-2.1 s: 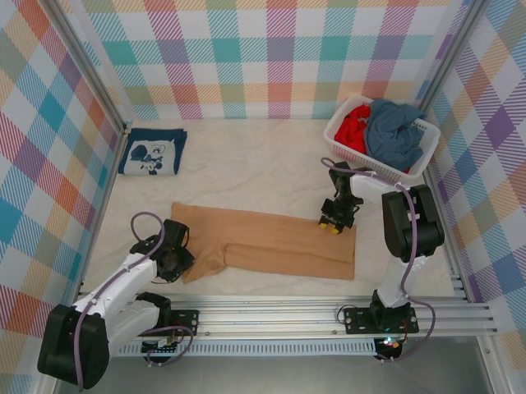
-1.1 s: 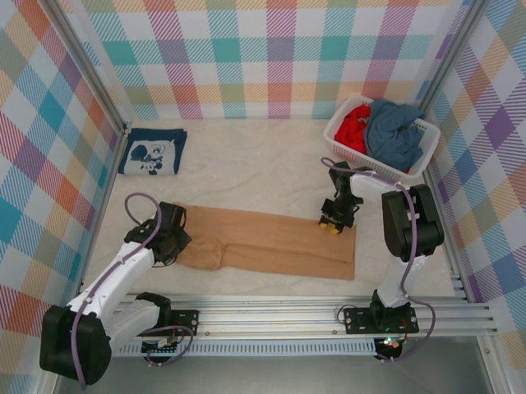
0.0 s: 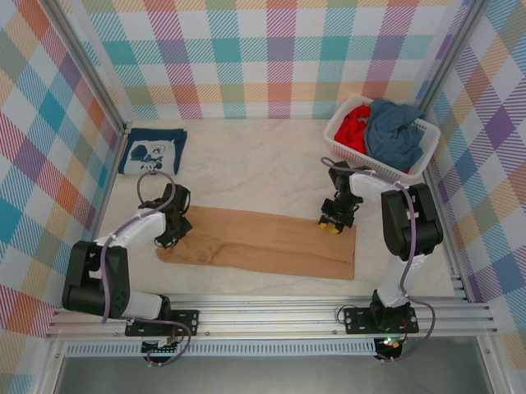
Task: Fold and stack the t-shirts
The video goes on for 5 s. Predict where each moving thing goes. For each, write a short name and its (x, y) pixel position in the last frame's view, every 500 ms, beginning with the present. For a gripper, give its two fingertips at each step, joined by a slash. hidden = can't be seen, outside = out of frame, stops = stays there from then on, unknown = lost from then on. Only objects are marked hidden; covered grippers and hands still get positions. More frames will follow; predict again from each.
tan t-shirt: (258, 241) (258, 241) (260, 236) (271, 213) (268, 204) (266, 203) (266, 203) (266, 203) (266, 203) (268, 205) (270, 209)
robot's left gripper: (173, 236)/(174, 235) (188, 242)/(196, 234) (194, 235)/(200, 228) (230, 162)/(237, 155) (250, 145)/(256, 138) (230, 152)/(240, 142) (225, 279)/(237, 270) (231, 275)/(240, 267) (233, 273)/(235, 272) (241, 263)/(241, 263) (236, 278)/(237, 278)
robot's right gripper: (324, 228)/(330, 231) (323, 220)/(332, 223) (323, 225)/(330, 229) (312, 246)/(320, 252) (282, 248)/(290, 255) (289, 221)/(303, 229) (294, 269)/(306, 276) (292, 270)/(302, 276) (284, 269)/(290, 273) (291, 271)/(291, 271) (295, 282)/(301, 285)

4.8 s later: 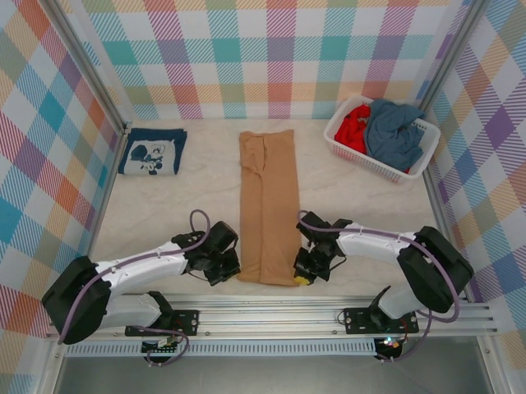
tan t-shirt: (270, 209) (270, 210) (270, 211) (270, 211) (270, 209) (270, 203) (270, 190) (270, 181) stops
robot's left gripper: (236, 273)/(236, 273) (236, 279)/(238, 278) (236, 282)/(246, 275) (239, 285)/(246, 282) (257, 274)/(257, 274) (248, 262)/(248, 261) (239, 221)/(239, 221) (245, 176)/(245, 176) (244, 173)/(248, 170) (231, 201)/(238, 196) (251, 187)/(252, 186)
robot's right gripper: (297, 281)/(298, 281) (295, 281)/(303, 286) (295, 284)/(300, 288) (298, 286)/(298, 286) (298, 283)/(298, 283) (294, 267)/(294, 267) (289, 222)/(289, 222) (289, 181)/(289, 181) (283, 169)/(290, 174) (298, 192)/(308, 199) (296, 197)/(298, 198)

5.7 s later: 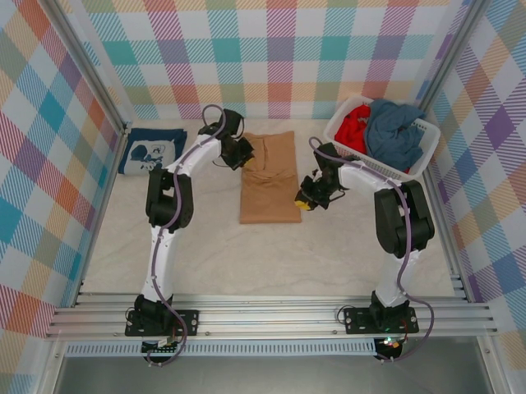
tan t-shirt: (270, 178) (270, 178) (269, 175) (268, 173) (267, 173) (268, 173) (271, 191) (271, 218) (269, 215) (268, 212) (268, 202)
robot's left gripper: (248, 161)/(249, 160) (251, 190)/(252, 189) (254, 203)/(254, 203) (242, 199)/(252, 192) (241, 222)/(251, 213) (245, 218)/(248, 214) (243, 217)/(243, 217) (240, 269)/(241, 269) (242, 234)/(242, 234) (238, 210)/(238, 210) (241, 191)/(241, 191)
robot's right gripper: (297, 204)/(299, 206) (279, 187)/(281, 189) (269, 176)/(270, 178) (275, 171)/(282, 177) (293, 210)/(302, 217) (293, 208)/(293, 208) (291, 220)/(291, 220) (299, 269)/(299, 269) (296, 234)/(296, 235) (292, 214)/(292, 214) (291, 192)/(291, 192)

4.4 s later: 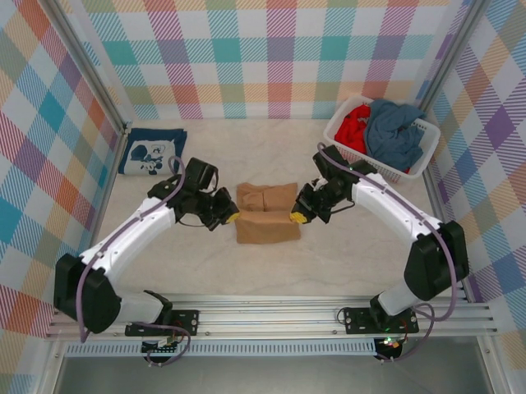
tan t-shirt: (268, 213) (268, 204) (268, 193) (270, 198) (273, 228) (274, 229) (274, 222) (276, 218) (278, 214) stops
robot's left gripper: (236, 214)/(236, 214) (241, 194)/(241, 194) (243, 177)/(243, 177) (239, 209)/(239, 209) (237, 261)/(237, 261) (242, 237)/(242, 237) (249, 204)/(249, 204) (258, 187)/(258, 187) (249, 184)/(259, 176) (267, 197)/(274, 191) (256, 199)/(263, 194)
robot's right gripper: (293, 218)/(293, 218) (291, 195)/(291, 195) (291, 184)/(291, 184) (295, 214)/(295, 214) (300, 264)/(300, 264) (301, 241)/(301, 241) (302, 217)/(302, 217) (303, 201)/(303, 201) (310, 185)/(319, 194) (299, 194)/(303, 197) (295, 196)/(300, 200)

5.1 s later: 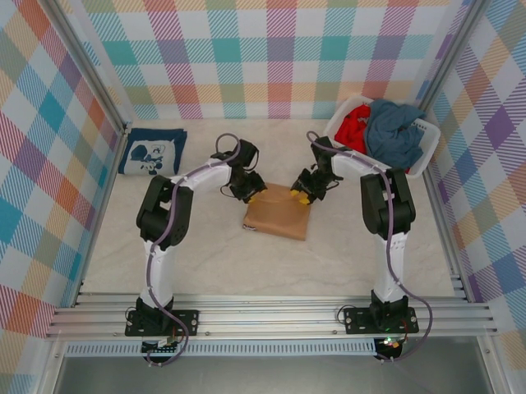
tan t-shirt: (278, 211) (278, 211) (277, 210) (278, 209) (257, 194) (216, 167) (188, 155) (170, 148) (162, 147) (153, 146) (148, 147)
robot's left gripper: (254, 197)/(261, 192) (241, 192)/(252, 187) (248, 205)/(260, 200) (267, 209)/(270, 208) (243, 183)/(244, 183) (203, 150)/(204, 150) (176, 129)/(177, 129) (152, 129)/(153, 129) (143, 135)/(144, 136) (125, 138)/(126, 138) (104, 135)/(121, 138)
robot's right gripper: (294, 195)/(300, 200) (300, 193)/(304, 197) (300, 207)/(302, 209) (300, 208)/(302, 210) (295, 198)/(304, 205) (296, 192)/(305, 200) (294, 214)/(302, 222) (294, 214)/(302, 223) (297, 225)/(305, 233) (294, 226)/(301, 235) (288, 231)/(296, 240)

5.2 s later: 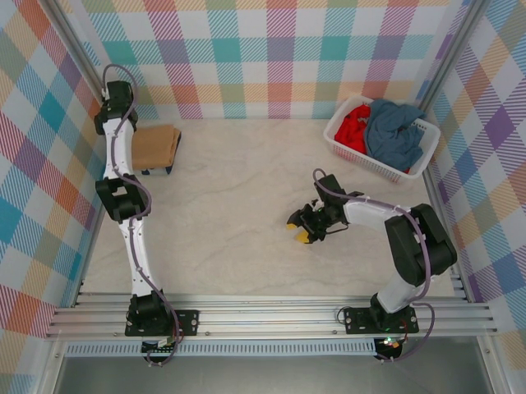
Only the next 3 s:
robot's left gripper: (103, 128)/(120, 126) (150, 146)/(165, 136) (142, 178)/(170, 159) (144, 232)/(174, 224) (153, 205)/(180, 197) (162, 199)/(189, 194) (162, 199)/(189, 194)
robot's right gripper: (288, 228)/(296, 237) (296, 208)/(308, 221) (345, 181)/(371, 198) (362, 221)/(392, 227) (357, 191)/(385, 196) (353, 188)/(380, 191) (350, 187)/(378, 189)

